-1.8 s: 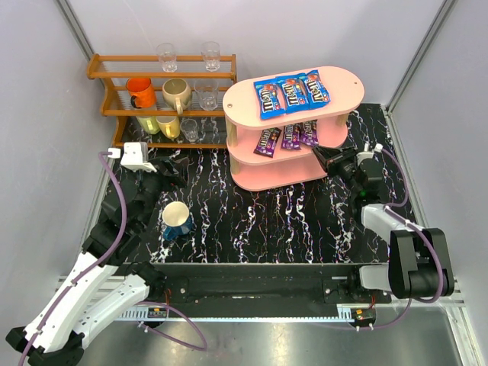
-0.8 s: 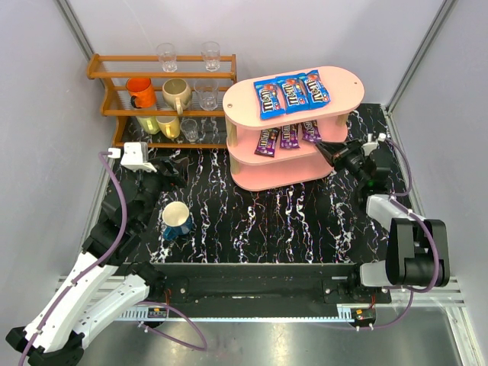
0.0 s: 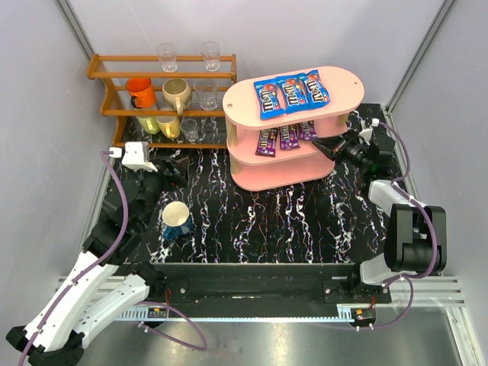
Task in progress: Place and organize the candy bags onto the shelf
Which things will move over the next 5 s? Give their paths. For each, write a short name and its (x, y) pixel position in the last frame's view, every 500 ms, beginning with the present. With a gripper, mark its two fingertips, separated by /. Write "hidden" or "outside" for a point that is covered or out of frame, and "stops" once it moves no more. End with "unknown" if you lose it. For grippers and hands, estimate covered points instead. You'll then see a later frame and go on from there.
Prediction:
robot's right gripper: (314, 141)/(314, 141) (315, 140)/(315, 140) (314, 138)/(314, 138) (317, 137)/(317, 137) (317, 141)/(317, 142) (321, 136)/(321, 143) (319, 143)/(324, 149) (281, 162)/(287, 168) (277, 156)/(283, 162) (274, 156)/(279, 162) (274, 156)/(278, 162)

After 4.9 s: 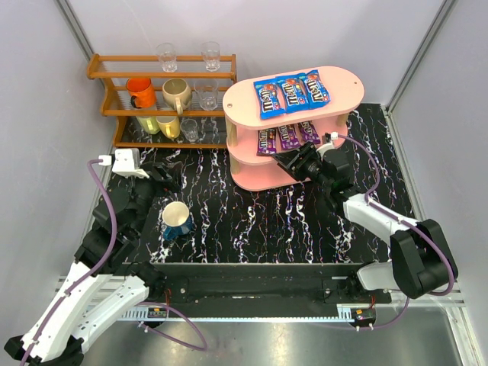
robot's right gripper: (274, 156)/(278, 162) (275, 150)/(279, 156) (273, 151)/(277, 157) (271, 151)/(275, 156) (273, 152)/(274, 154) (274, 152)/(274, 152) (274, 152)/(274, 152) (276, 149)/(276, 149) (280, 149)/(280, 149) (280, 147)/(281, 148) (281, 144)/(285, 149)

